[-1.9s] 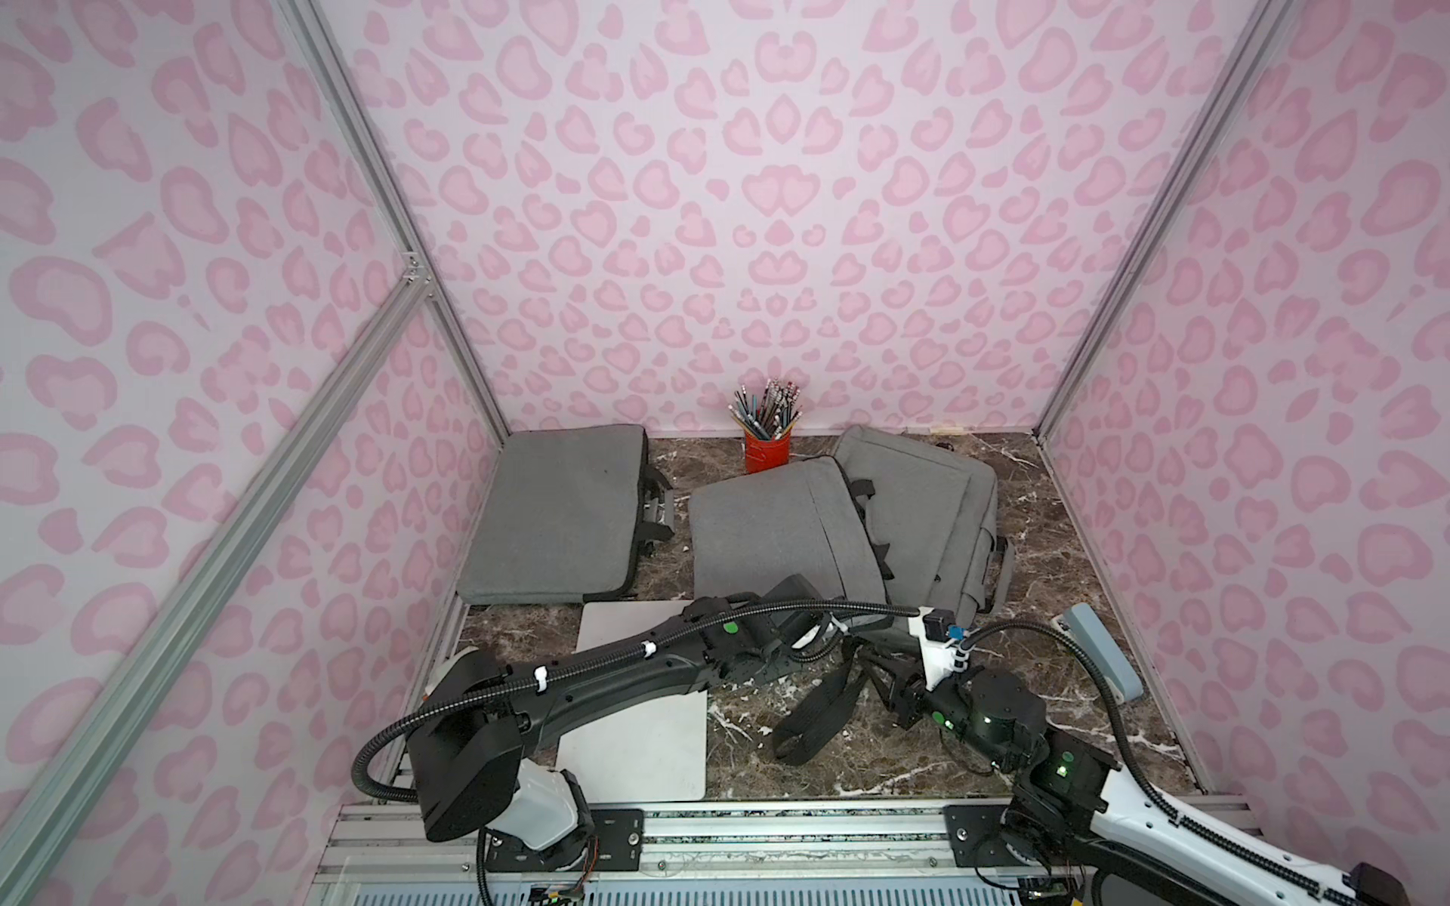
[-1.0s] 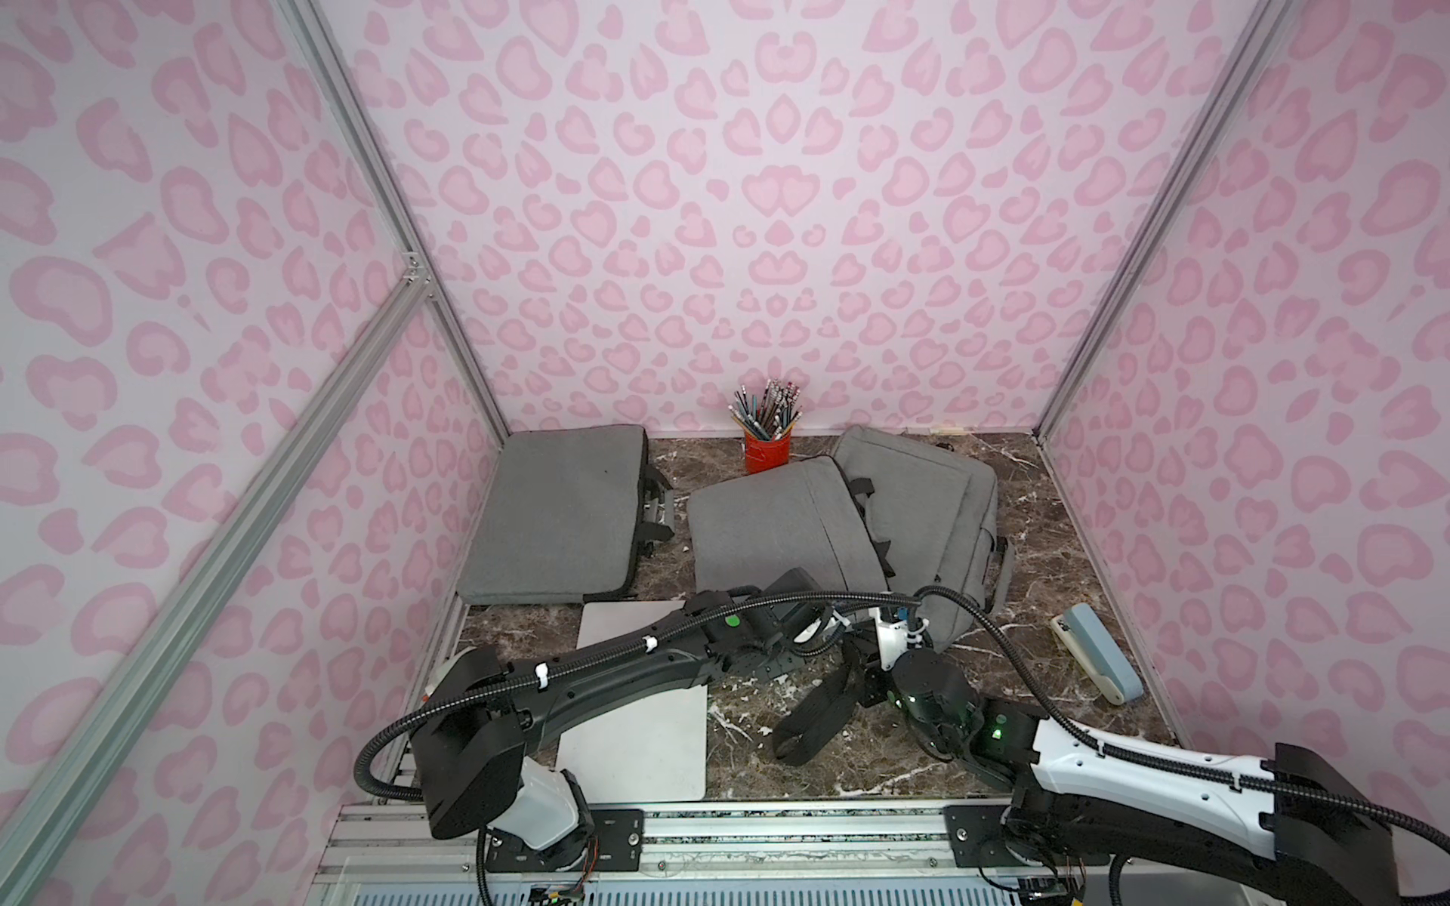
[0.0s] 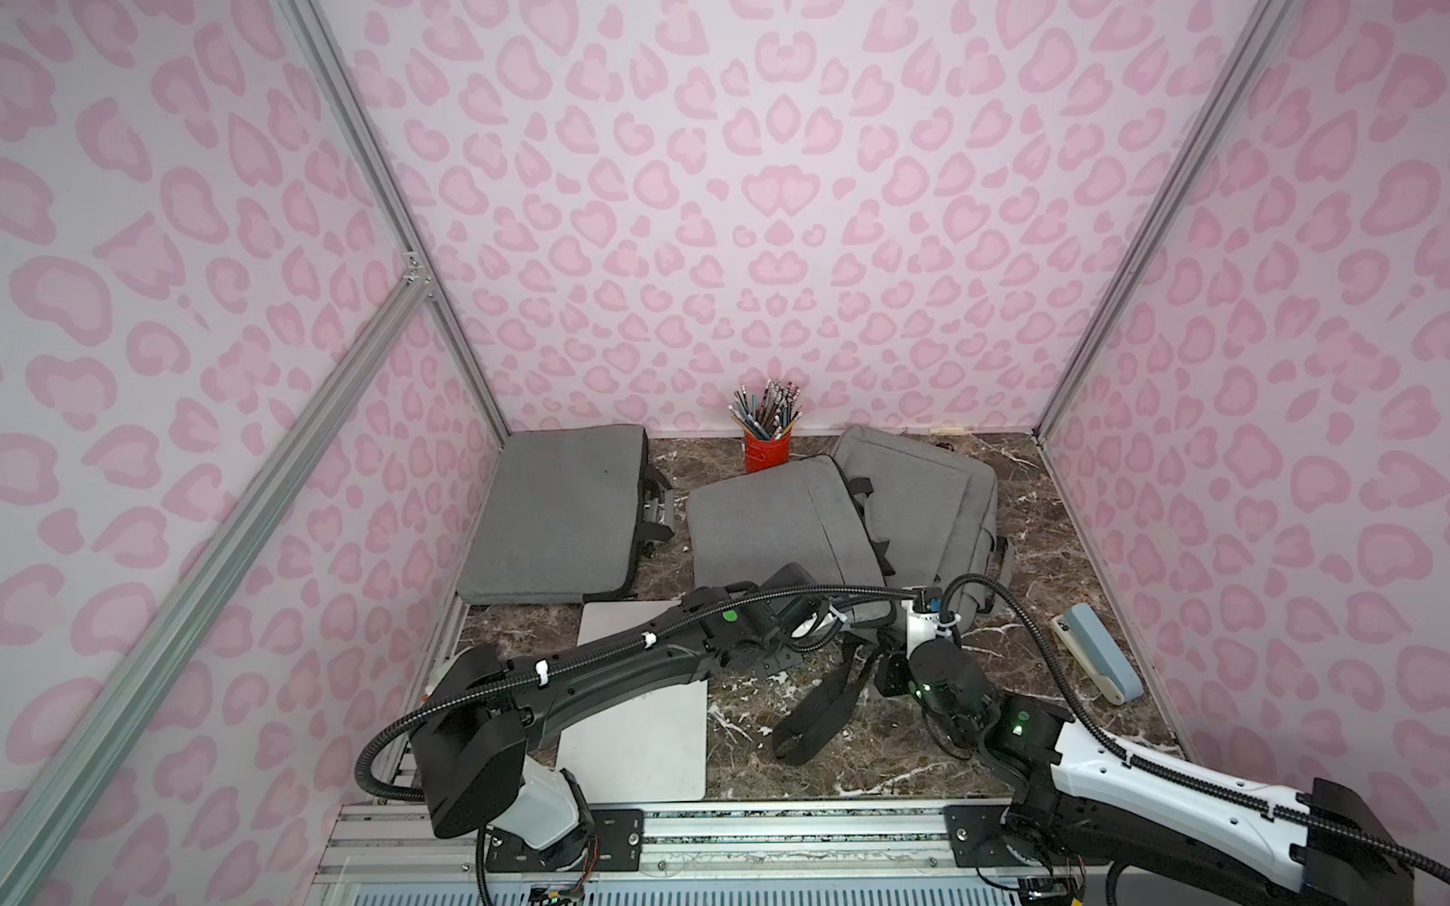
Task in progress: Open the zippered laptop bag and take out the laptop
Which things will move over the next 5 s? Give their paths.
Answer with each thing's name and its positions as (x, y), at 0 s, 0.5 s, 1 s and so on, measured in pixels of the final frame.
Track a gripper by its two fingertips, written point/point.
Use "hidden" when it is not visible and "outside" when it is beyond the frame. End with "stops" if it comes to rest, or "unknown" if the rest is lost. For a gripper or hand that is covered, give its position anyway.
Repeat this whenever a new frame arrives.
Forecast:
grey zippered laptop bag: (788, 555) (786, 552) (784, 549) (784, 548) (781, 548) (779, 548) (782, 555) (782, 557) (780, 554) (793, 550) (836, 549)
robot's left gripper: (779, 625)/(781, 630) (781, 622)/(783, 627) (785, 626)/(787, 630) (780, 631)/(782, 636) (779, 632)/(782, 636) (773, 633)/(782, 650) (697, 638)/(742, 661) (678, 672)/(722, 662) (712, 650)/(714, 649) (707, 618)/(711, 618) (724, 568)/(728, 568)
robot's right gripper: (881, 631)/(882, 631) (898, 610)/(899, 610) (900, 609)/(900, 609) (897, 579)/(921, 576) (850, 587)/(877, 583) (859, 591)/(861, 591) (864, 600)/(865, 600) (862, 604)/(864, 604) (859, 603)/(860, 603) (860, 593)/(861, 593) (857, 617)/(859, 617)

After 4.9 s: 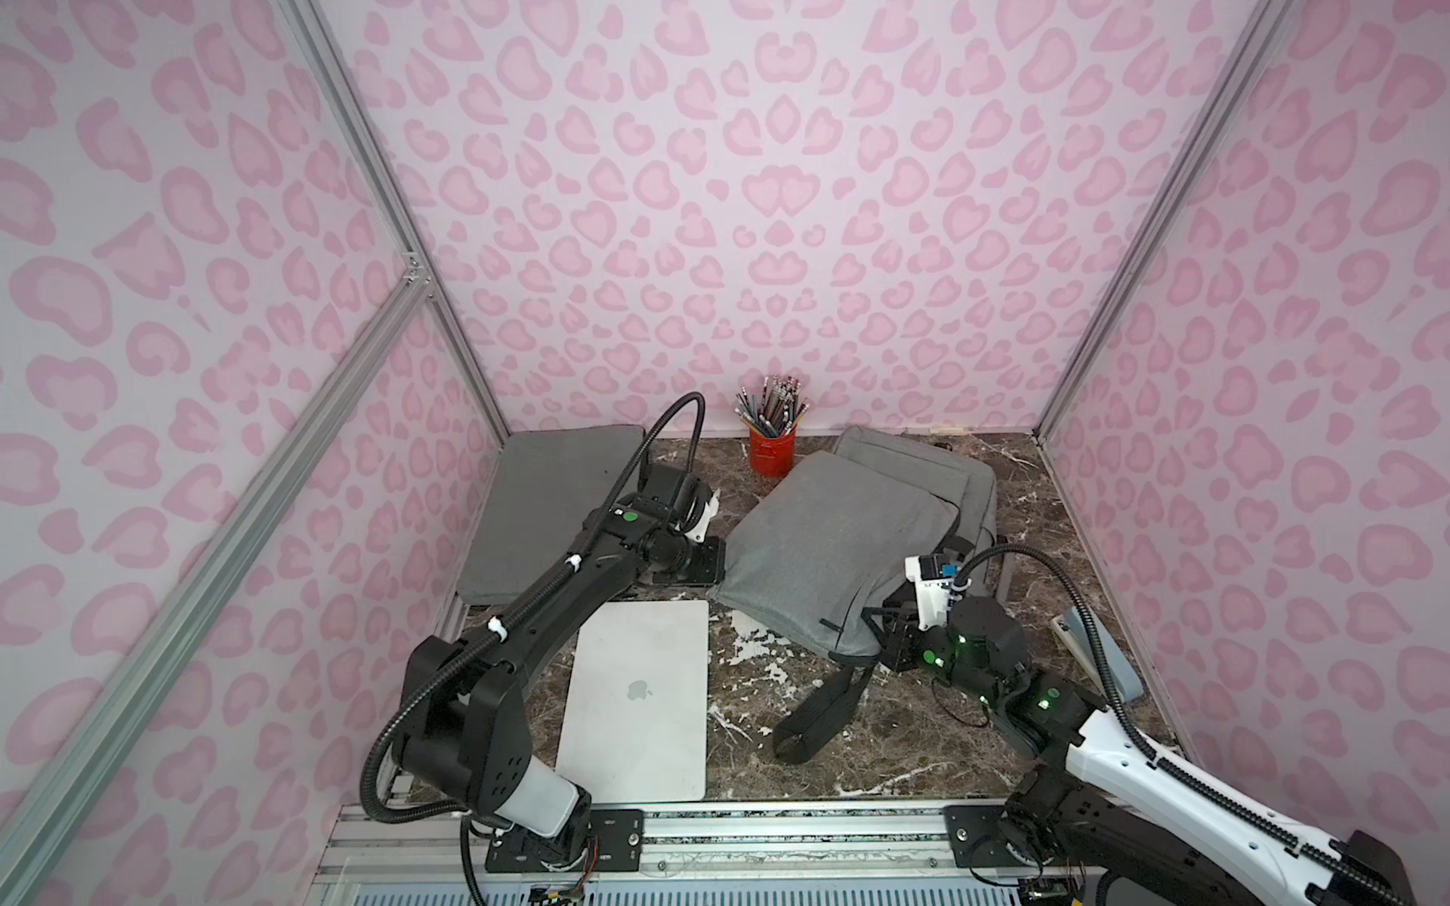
robot's left gripper: (722, 575)/(725, 575) (733, 550)/(738, 550) (719, 536)/(750, 532) (680, 550)/(717, 540) (676, 577)/(713, 559) (723, 610)/(753, 584) (753, 601)/(762, 591) (756, 590)/(759, 587) stops
robot's right gripper: (861, 613)/(863, 613) (834, 625)/(836, 624) (825, 618)/(826, 618) (820, 614)/(822, 614) (824, 609)/(825, 610) (814, 605)/(815, 605) (814, 607)/(816, 607) (812, 616)/(831, 618) (793, 651)/(821, 647) (791, 665)/(816, 666) (828, 672)/(853, 674)

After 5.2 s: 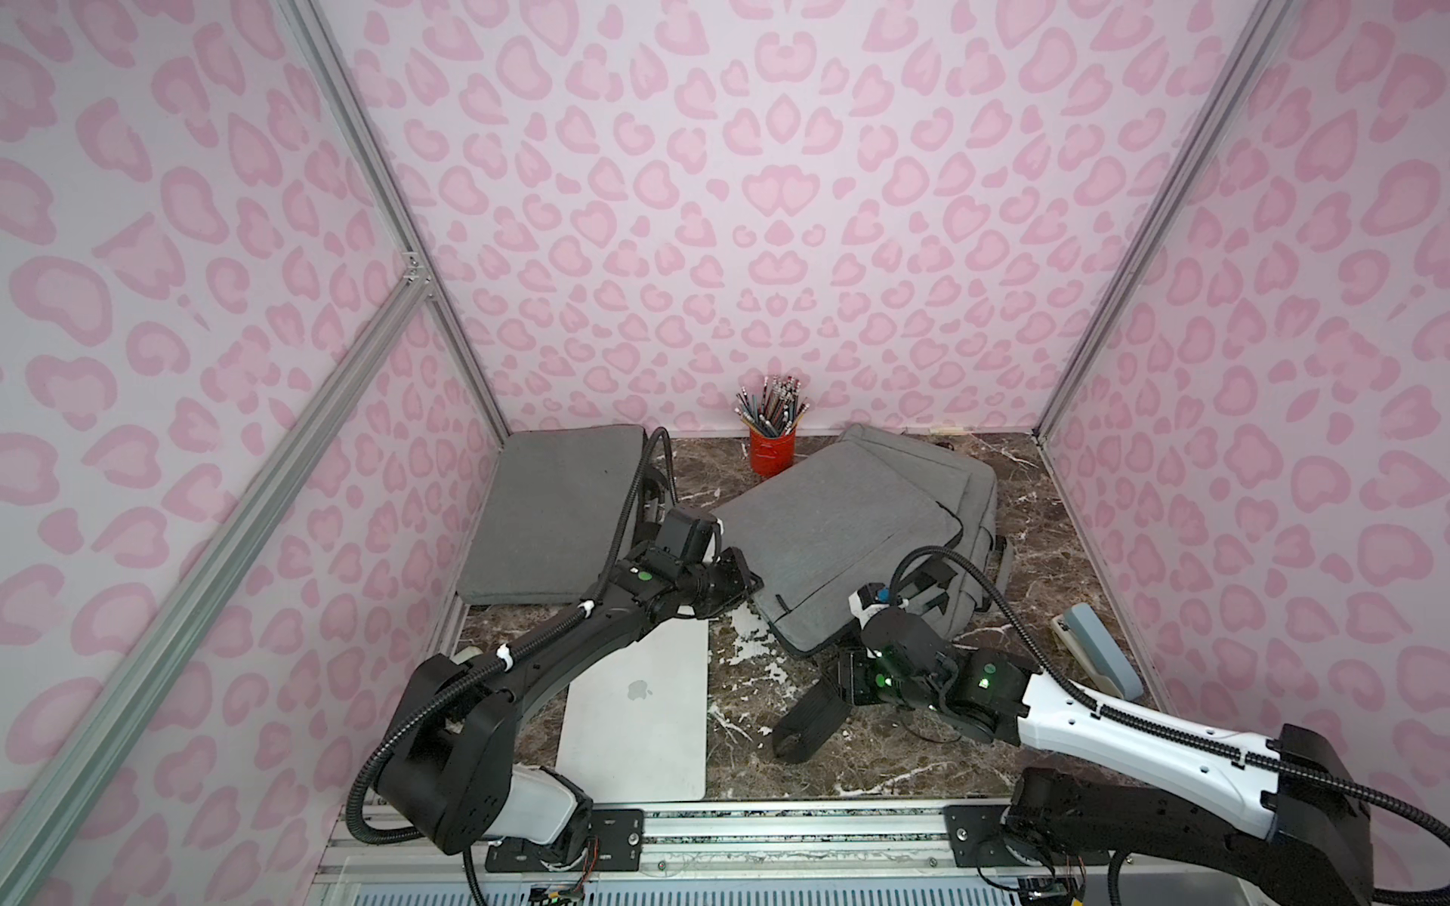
robot's right gripper: (823, 669)/(847, 668) (798, 678)/(815, 671) (797, 669)/(812, 662) (800, 666)/(809, 661) (801, 667)/(802, 667) (815, 665)/(815, 665) (839, 649)/(839, 649) (892, 612)/(892, 612) (948, 587)/(949, 587) (984, 562)/(985, 562) (978, 556)/(986, 558)

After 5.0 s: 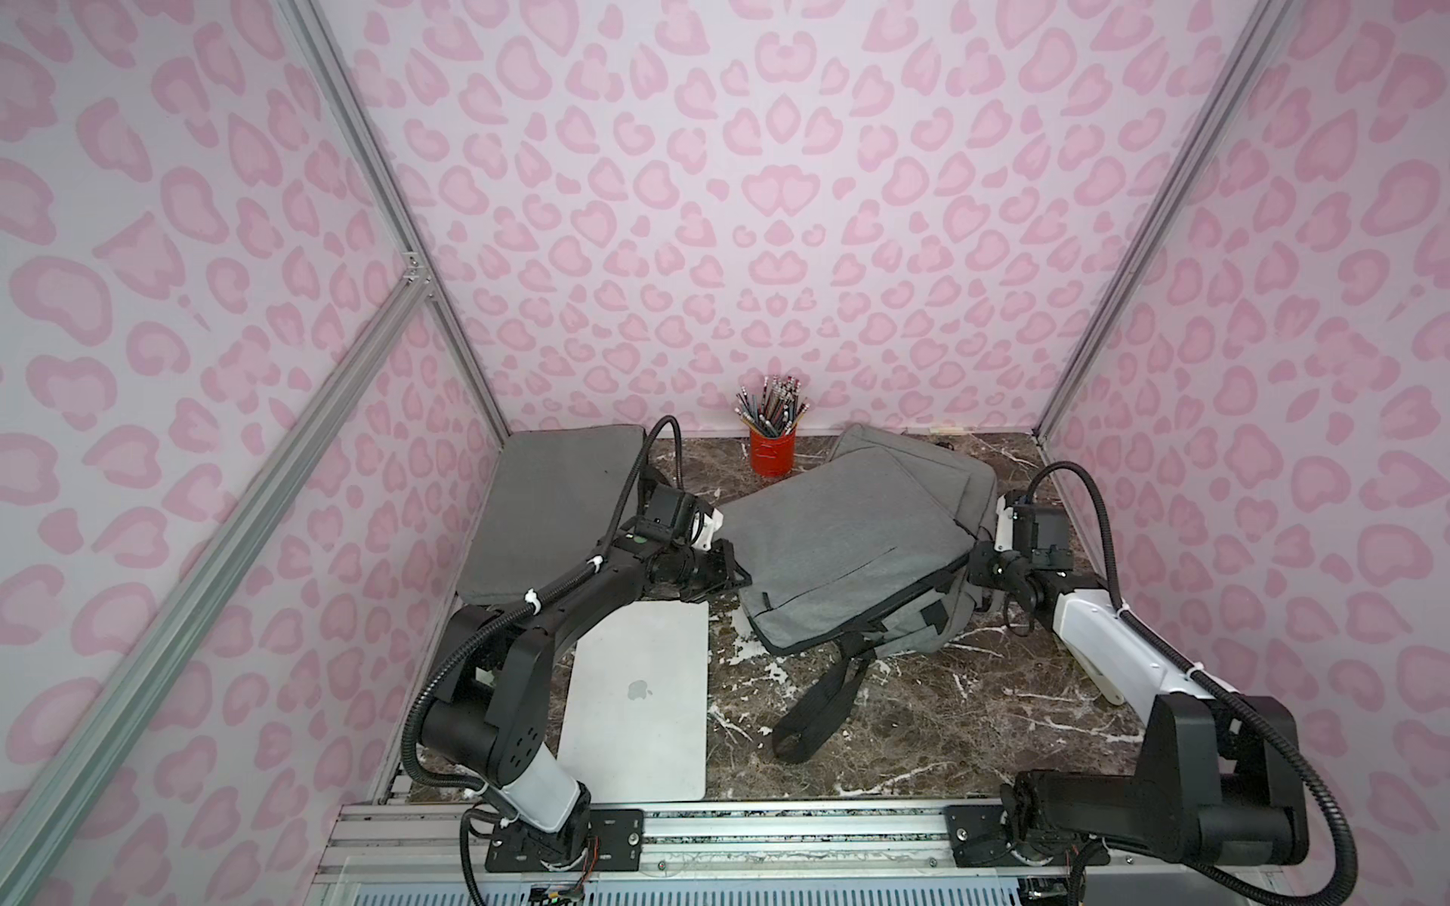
grey zippered laptop bag: (845, 544) (845, 545) (845, 546) (845, 546) (845, 546) (841, 547) (841, 548) (840, 547) (811, 547) (759, 556) (677, 539)
robot's left gripper: (746, 582)/(749, 581) (747, 590)/(753, 587) (749, 590)/(754, 588) (750, 591)/(755, 589) (726, 574)/(757, 562) (708, 530)/(742, 519) (722, 535)/(746, 526) (737, 533)/(738, 532) (706, 551)/(709, 550) (656, 596)/(659, 595) (580, 581)/(584, 580)
robot's right gripper: (978, 556)/(986, 558) (946, 581)/(978, 595) (874, 597)/(896, 618) (868, 589)/(874, 597) (882, 590)/(882, 590) (888, 595)/(889, 595) (892, 599)/(892, 599) (895, 587)/(895, 588) (875, 556)/(875, 556) (830, 554)/(830, 554) (746, 524)/(747, 524)

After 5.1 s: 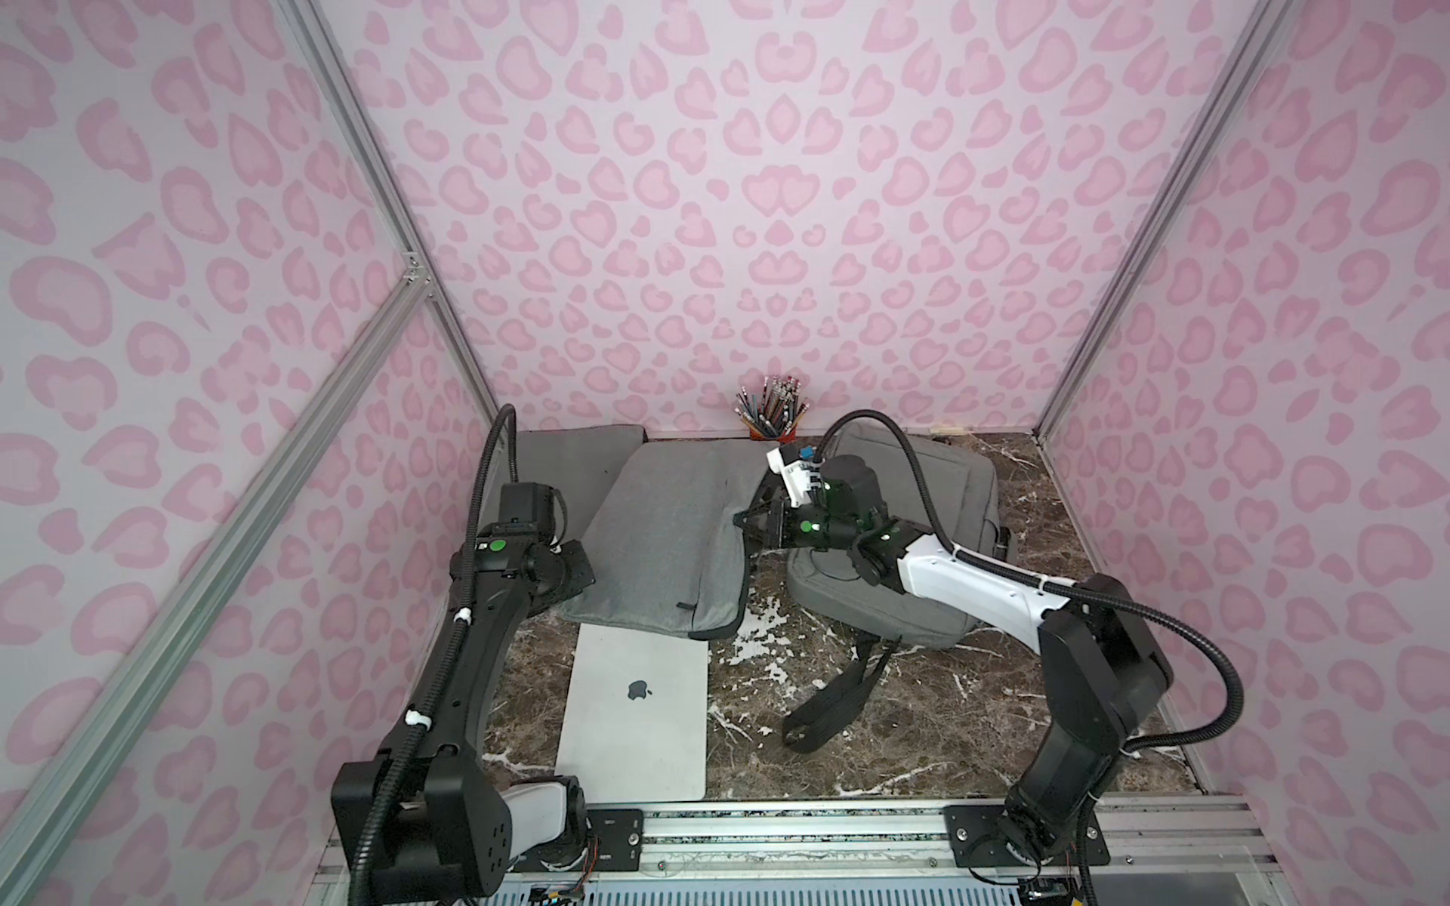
grey zippered laptop bag: (666, 537) (611, 513) (591, 511) (585, 510) (568, 516) stops
robot's left gripper: (571, 582)/(575, 580) (534, 562)/(538, 560) (521, 553)/(526, 551) (510, 556)/(538, 546) (562, 537)/(602, 525) (628, 553)/(669, 555) (620, 556)/(644, 559) (635, 556)/(645, 557) (636, 553)/(644, 554) (635, 550)/(636, 551) (629, 535)/(630, 535)
robot's right gripper: (734, 519)/(734, 519) (678, 492)/(678, 492) (654, 488)/(654, 488) (651, 498)/(651, 498) (644, 510)/(645, 510) (647, 510)/(647, 509) (646, 510)/(647, 510) (646, 509)/(646, 509) (645, 510)/(645, 510) (642, 509)/(652, 508) (683, 495)/(698, 495)

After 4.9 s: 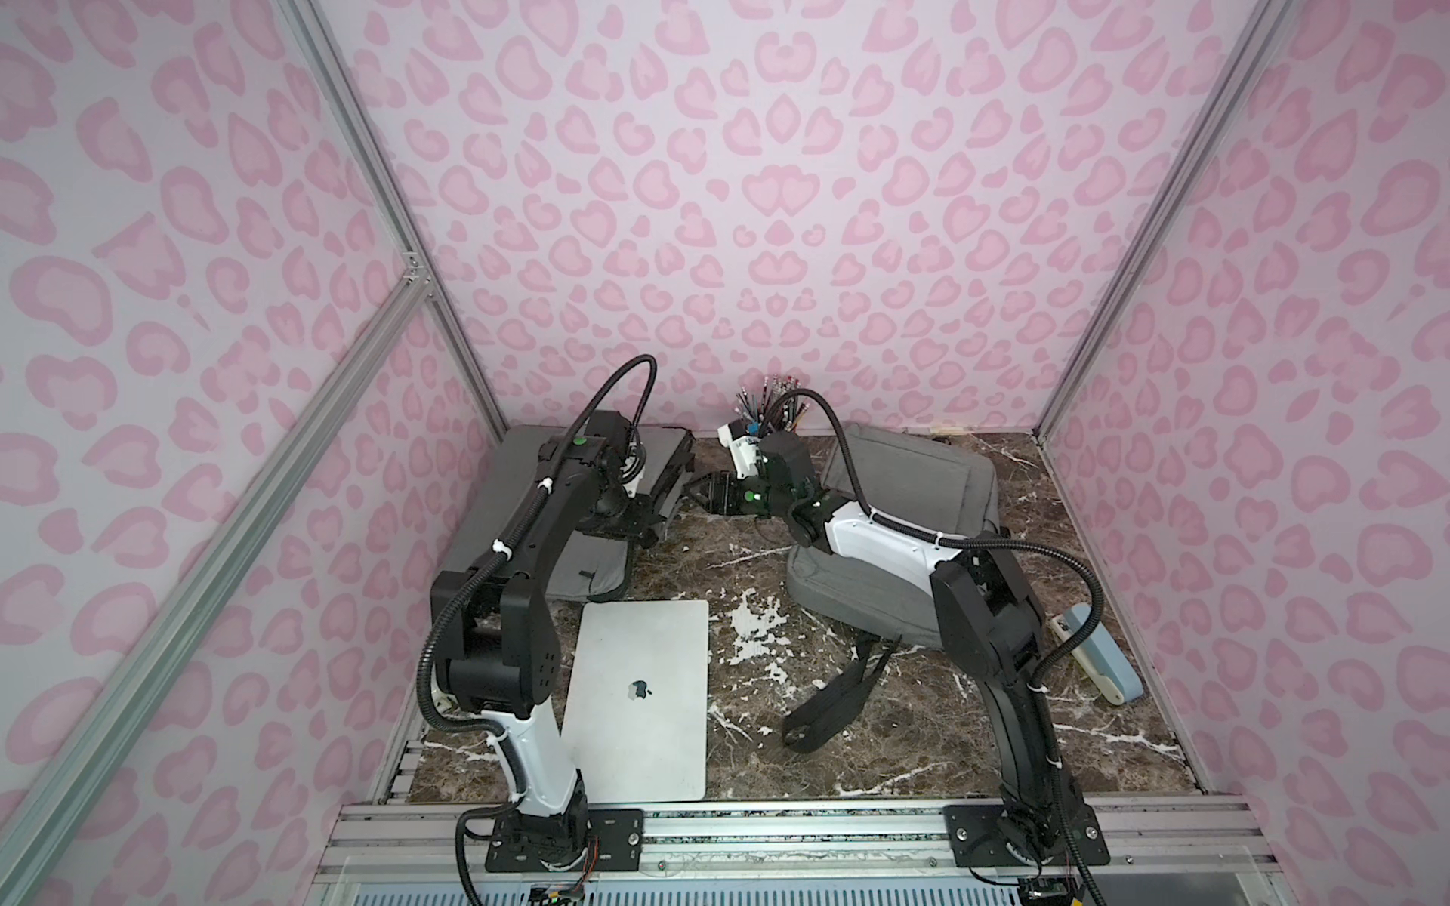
silver laptop: hidden hidden hidden hidden hidden hidden hidden hidden hidden (632, 505) (689, 510)
robot's left gripper: (629, 536)/(630, 536) (635, 548)/(636, 548) (636, 557)/(642, 557) (640, 554)/(641, 554) (631, 514)/(631, 514) (627, 505)/(628, 505) (631, 506)/(632, 506) (637, 515)/(638, 515) (632, 521)/(633, 521) stops
robot's right gripper: (682, 489)/(698, 489) (673, 532)/(686, 534) (669, 524)/(683, 529) (679, 528)/(692, 533) (663, 538)/(671, 545) (631, 526)/(640, 534) (618, 521)/(629, 531) (617, 520)/(622, 526) (625, 513)/(626, 515) (674, 520)/(676, 521) (729, 529)/(731, 531)

